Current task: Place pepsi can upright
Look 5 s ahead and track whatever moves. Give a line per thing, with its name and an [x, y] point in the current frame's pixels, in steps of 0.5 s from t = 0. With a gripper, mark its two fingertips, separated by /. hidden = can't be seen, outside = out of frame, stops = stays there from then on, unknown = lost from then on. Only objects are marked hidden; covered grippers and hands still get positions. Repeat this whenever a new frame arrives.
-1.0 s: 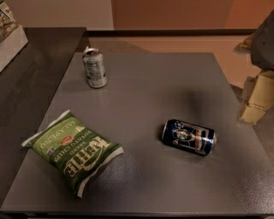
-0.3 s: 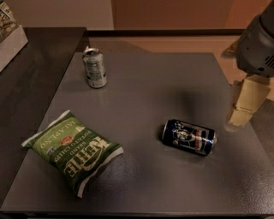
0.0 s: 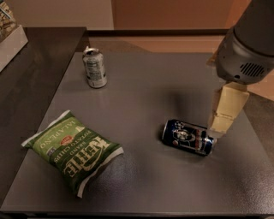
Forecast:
blue Pepsi can: [189, 137] [189, 137] [189, 137] [189, 137] [189, 137] [189, 137] [189, 137] [189, 130] [189, 114] [186, 107] [183, 100]
robot gripper: [214, 136]/[208, 64] [192, 147]/[193, 78] [177, 157]/[182, 91] [175, 163]/[181, 98] [173, 168]/[180, 106] [176, 161]/[183, 115] [179, 154]/[185, 124] [178, 144]/[186, 116] [175, 127]/[185, 102] [171, 114]/[178, 91] [168, 105]/[176, 84]

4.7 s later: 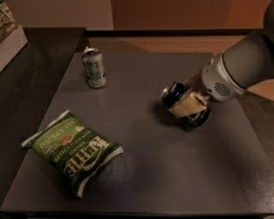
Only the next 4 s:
blue Pepsi can: [185, 104] [182, 98] [182, 99] [183, 102] [183, 106] [186, 111] [188, 115] [187, 117] [186, 120]
robot gripper: [170, 111]/[176, 88] [168, 102]/[176, 82] [169, 102]/[177, 83] [171, 106]/[179, 87] [173, 110]/[181, 91] [176, 115]/[184, 95] [177, 119]/[186, 99] [176, 123]/[185, 102] [175, 127]/[184, 105]

